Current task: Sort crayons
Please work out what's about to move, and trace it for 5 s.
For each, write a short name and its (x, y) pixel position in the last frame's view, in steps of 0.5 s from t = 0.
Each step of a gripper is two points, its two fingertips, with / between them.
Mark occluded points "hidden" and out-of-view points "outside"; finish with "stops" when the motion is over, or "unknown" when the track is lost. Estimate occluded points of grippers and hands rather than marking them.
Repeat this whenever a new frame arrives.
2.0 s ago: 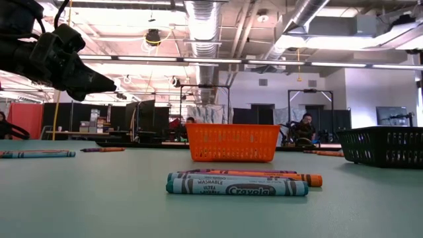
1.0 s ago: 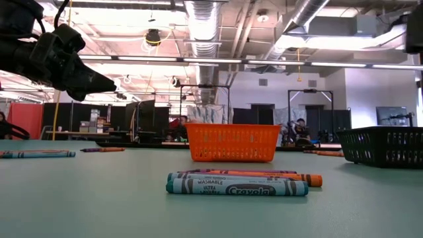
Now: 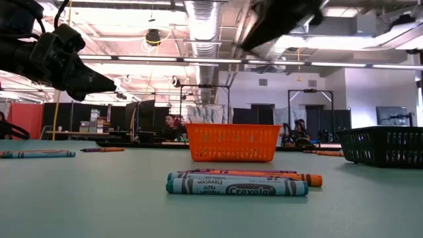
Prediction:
teal crayon: (255, 56) (233, 96) hidden hidden hidden hidden hidden hidden hidden hidden hidden
robot's left gripper: (115, 87)/(113, 85) (115, 87)/(113, 85) (115, 87)/(113, 85) (115, 87)/(113, 85) (115, 88)/(113, 85) (115, 88)/(113, 85) (115, 87)/(114, 82) (110, 87)/(110, 80) (117, 76)/(117, 72) (88, 82)/(85, 76) outside
robot's right gripper: (243, 49)/(243, 49) (219, 102)/(219, 101) (218, 118)/(218, 118) (221, 118)/(221, 116) (207, 98)/(206, 100) (230, 50)/(225, 51) (276, 29)/(270, 30) (275, 22)/(269, 23) (276, 25)/(270, 27) (282, 22)/(275, 24) (282, 22)/(276, 24)

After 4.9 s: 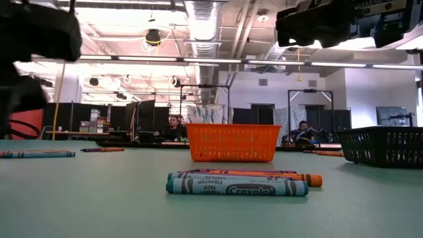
teal crayon: hidden hidden hidden hidden hidden hidden (57, 80) (96, 87) (94, 86) (128, 61) (147, 58)
robot's left gripper: outside outside outside outside outside (2, 132)/outside (101, 63)/(100, 63) (131, 73)/(130, 72) (130, 72)/(130, 72) (159, 40)/(158, 40) (169, 38)/(169, 38)
robot's right gripper: (282, 22)/(276, 24) (282, 22)/(276, 24) (283, 22)/(276, 24) (282, 22)/(276, 24) (282, 22)/(276, 24) (282, 22)/(276, 24) (283, 22)/(276, 24) (283, 22)/(276, 24) (283, 22)/(276, 24) (264, 12)/(258, 15) outside

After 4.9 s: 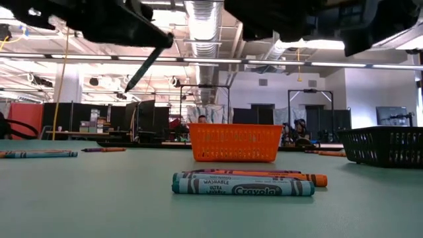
teal crayon: (148, 63) (144, 38) (161, 34) (166, 31) (172, 28) (181, 34) (195, 54) (210, 74) hidden hidden hidden
robot's left gripper: (173, 40)/(173, 40) (159, 12)/(158, 11) (174, 13)/(173, 12) (176, 5)/(176, 4) (182, 9)/(182, 8) (184, 8)/(184, 7) (183, 5)/(183, 4) (175, 48)/(176, 44) (137, 112)/(138, 112) (135, 119)/(136, 119) (122, 129)/(121, 127)
robot's right gripper: outside/(225, 2) outside (173, 10)/(171, 13) (172, 30)/(172, 36) (171, 11)/(173, 20) (173, 14)/(176, 21) (176, 20)/(177, 22) (190, 50)/(190, 50) (228, 109)/(228, 108) (231, 122)/(232, 119) (260, 74)/(259, 75)

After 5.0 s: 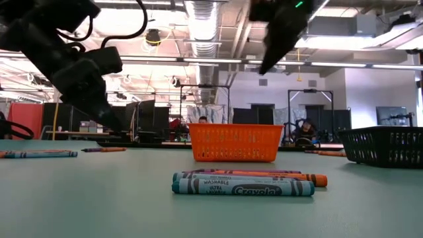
orange crayon: (47, 151) (47, 151) (47, 151) (47, 151) (47, 151) (47, 151) (47, 151) (47, 151) (47, 151) (52, 150) (124, 111)
robot's left gripper: (122, 129)/(121, 127) (102, 93)/(99, 85) (84, 111)/(88, 112) (76, 140)/(79, 143) (77, 140)/(80, 144) (100, 123)/(106, 123) (83, 139)/(90, 136) (66, 149)/(72, 148) (62, 157)/(67, 159) (68, 158)/(68, 158) (141, 115)/(142, 114)
robot's right gripper: (260, 74)/(259, 75) (326, 37)/(315, 43) (315, 38)/(305, 40) (314, 42)/(304, 44) (314, 43)/(304, 45) (314, 45)/(304, 47) (315, 46)/(305, 49) (314, 45)/(305, 48) stops

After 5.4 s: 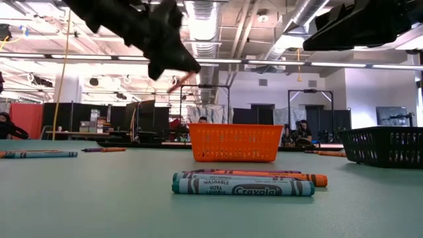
orange crayon: (182, 81) (215, 113) (225, 124) hidden hidden hidden hidden hidden hidden hidden hidden
purple crayon: (98, 150) (98, 150) (98, 150) (98, 150) (98, 150) (98, 150) (99, 150) (99, 150) (113, 142) (178, 100) (252, 85)
orange crayon: (112, 149) (112, 149) (112, 149) (112, 149) (112, 149) (112, 149) (114, 150) (118, 150) (124, 151) (138, 153) (153, 156)
robot's left gripper: (202, 71)/(202, 70) (243, 109)/(243, 109) (247, 114)/(249, 112) (197, 112)/(198, 111) (137, 90)/(134, 92) (109, 111)/(111, 113) (93, 140)/(98, 142) (86, 153)/(91, 155) (93, 151)/(94, 151) (174, 104)/(174, 103) (249, 91)/(250, 91)
robot's right gripper: (313, 43)/(304, 45) (314, 43)/(304, 46) (315, 47)/(305, 49) (315, 47)/(305, 49) (315, 47)/(305, 49) (313, 45)/(303, 48) (310, 44)/(301, 47) (312, 48)/(302, 51) (311, 48)/(302, 50) (312, 47)/(302, 50) outside/(301, 4)

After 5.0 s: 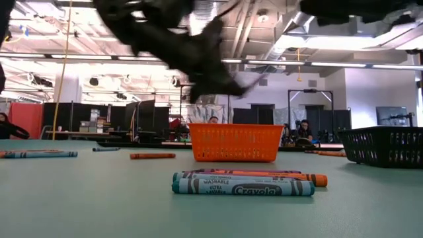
purple crayon: (252, 85) (364, 94) (385, 100) hidden hidden hidden hidden hidden hidden hidden hidden
orange crayon: (153, 156) (168, 158) stops
teal crayon: hidden hidden hidden hidden hidden hidden hidden hidden hidden (334, 146) (297, 113)
robot's left gripper: (249, 91)/(250, 91) (354, 105)/(355, 105) (376, 109)/(377, 108) (341, 113)/(351, 107) (200, 47)/(202, 51) (120, 32)/(123, 36) (120, 65)/(118, 62) (117, 78)/(116, 75) (110, 93)/(109, 92) (106, 100)/(105, 99) (108, 97)/(106, 96)
robot's right gripper: outside/(301, 4) outside outside outside outside (297, 84)/(297, 84) (332, 135)/(332, 135) (333, 148)/(336, 147) (336, 152)/(342, 151) (333, 160)/(334, 160) (294, 114)/(294, 114)

